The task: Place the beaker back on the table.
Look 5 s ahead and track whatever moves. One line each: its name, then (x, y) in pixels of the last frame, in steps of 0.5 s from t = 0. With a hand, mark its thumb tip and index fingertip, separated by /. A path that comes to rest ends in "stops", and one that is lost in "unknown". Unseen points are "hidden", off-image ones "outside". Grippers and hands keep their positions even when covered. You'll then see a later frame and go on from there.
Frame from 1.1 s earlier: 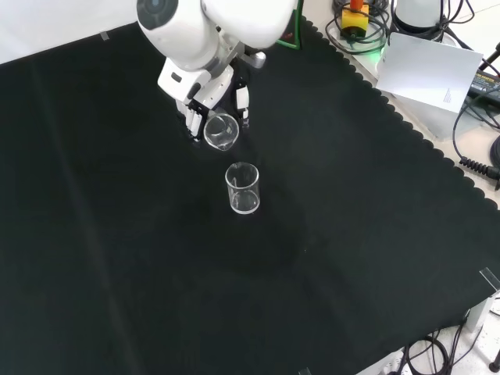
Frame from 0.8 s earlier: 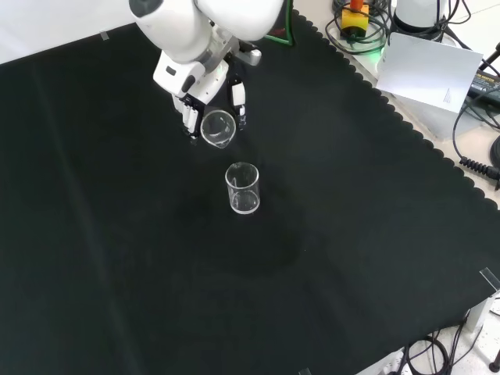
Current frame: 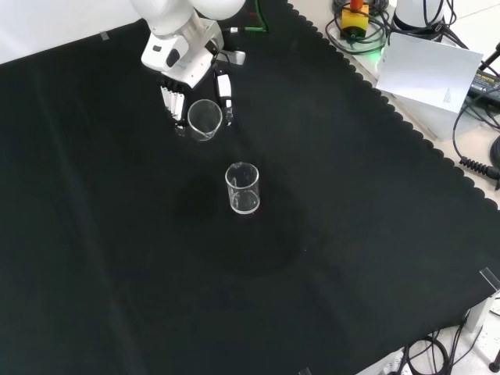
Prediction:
clear glass beaker: (204, 122) (199, 130) (193, 133) (193, 141) (192, 145) (191, 148) (191, 151) (195, 149) (192, 150) (189, 150) (186, 151)
white robot hand: (229, 124)/(180, 133) (223, 131)/(178, 141) (216, 135)/(171, 141) (215, 144)/(172, 150) (214, 148)/(171, 153) (213, 152)/(171, 156) (213, 153)/(172, 159) (217, 151)/(175, 156) (213, 150)/(168, 155) (209, 147)/(162, 150) (204, 135)/(154, 134)

